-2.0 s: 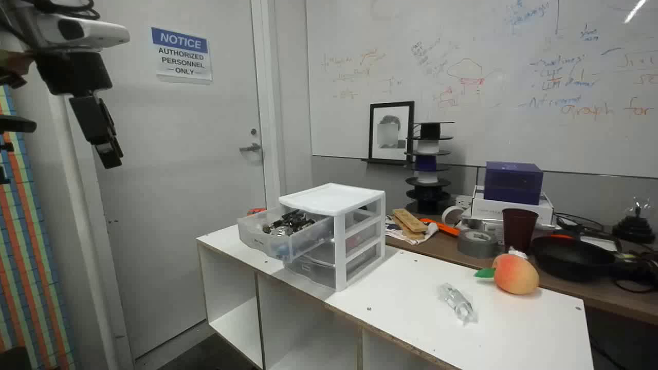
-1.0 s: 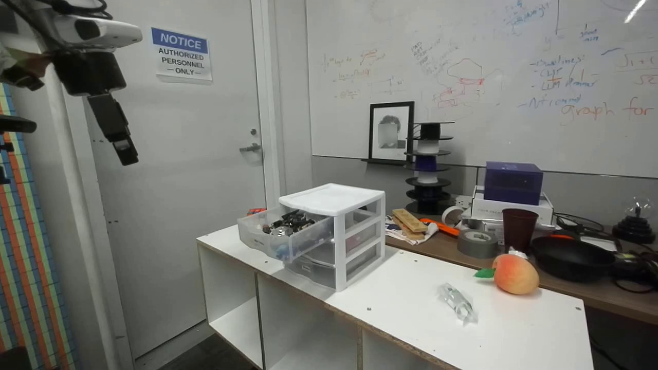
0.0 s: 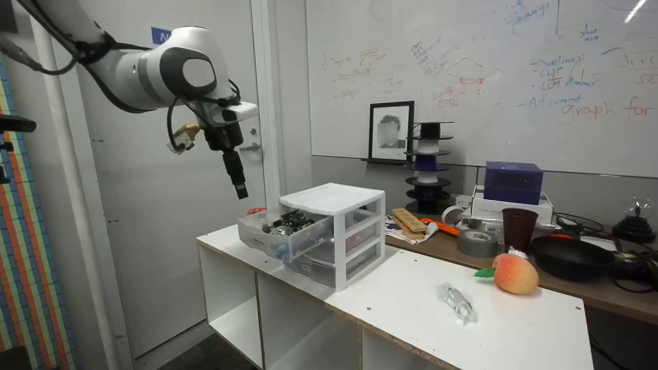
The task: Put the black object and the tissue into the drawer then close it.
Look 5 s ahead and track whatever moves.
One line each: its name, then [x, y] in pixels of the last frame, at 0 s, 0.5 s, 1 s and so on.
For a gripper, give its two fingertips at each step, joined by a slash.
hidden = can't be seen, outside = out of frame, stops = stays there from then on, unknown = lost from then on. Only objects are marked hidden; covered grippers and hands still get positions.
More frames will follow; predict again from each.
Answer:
small black object: hidden hidden hidden hidden hidden hidden [237, 207] [229, 180] [240, 149] [270, 153] [292, 178]
gripper: [244, 198]/[240, 186] [265, 211]/[263, 199] [271, 227]/[269, 214] [275, 238]/[275, 224] [272, 240]/[272, 231] [267, 240]/[267, 239] [250, 231]/[250, 230] [226, 178]/[226, 178] [229, 142]/[229, 142] [285, 157]/[285, 156] [285, 188]/[285, 186]

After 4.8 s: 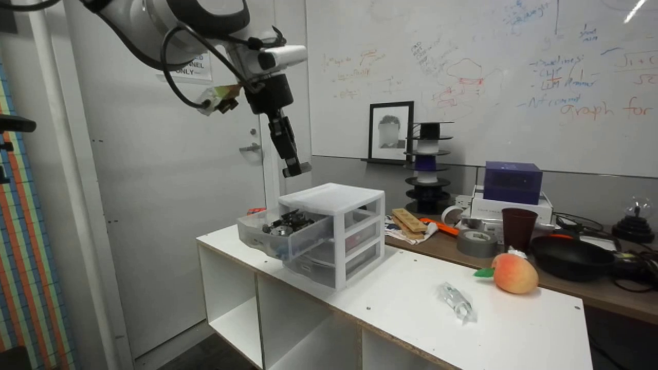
small black object: [296, 170] [287, 190] [277, 211] [274, 219] stops
gripper: [296, 175]/[296, 173] [271, 202]/[272, 200] [263, 217]/[264, 214] [295, 194]/[292, 184] [335, 161]/[327, 149] [402, 174]/[393, 151] [429, 206]/[422, 179] [440, 256]/[438, 224] [471, 295]/[472, 255] [480, 308]/[479, 267] [458, 304]/[457, 268]

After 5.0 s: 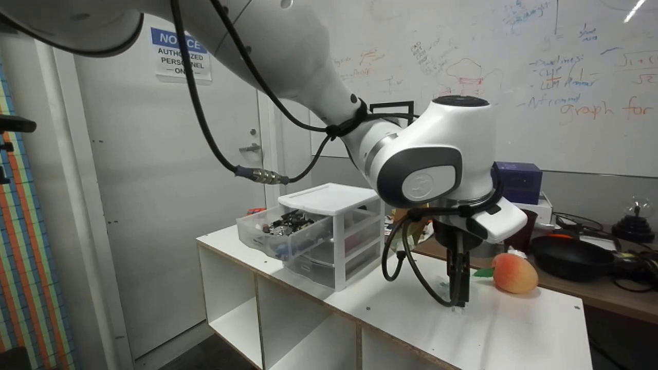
clear plastic tissue packet: [458, 303] [458, 303] [459, 302] [456, 298] [442, 278] [412, 233] [368, 187] [288, 148] [268, 171] [280, 193] [289, 215]
gripper: [458, 304]/[457, 268] [448, 317]/[448, 280] [445, 309]/[444, 294] [444, 302]/[444, 300] [434, 283]/[434, 283] [401, 239]/[401, 238] [358, 194]/[358, 194] [280, 155]/[280, 154] [260, 177]/[260, 176] [269, 189]/[269, 189] [284, 220]/[284, 220]

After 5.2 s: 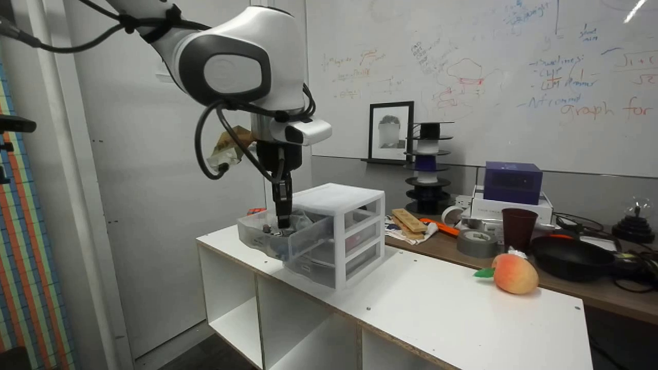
clear plastic tissue packet: [291, 223] [291, 222] [291, 222] [291, 222] [291, 222] [291, 222] [293, 221] [309, 215] hidden hidden hidden
translucent plastic drawer: [289, 232] [289, 232] [289, 232] [289, 232] [289, 232] [289, 232] [291, 231] [309, 224] [325, 217] stops
gripper: [283, 227]/[283, 225] [287, 199]/[283, 189] [227, 160]/[221, 158] [199, 182]/[186, 182] [215, 238]/[196, 227] [252, 242]/[237, 237] [253, 247]/[251, 247] [277, 236]/[275, 235] [323, 232]/[321, 232] [334, 236]/[333, 236] [297, 212]/[296, 212]

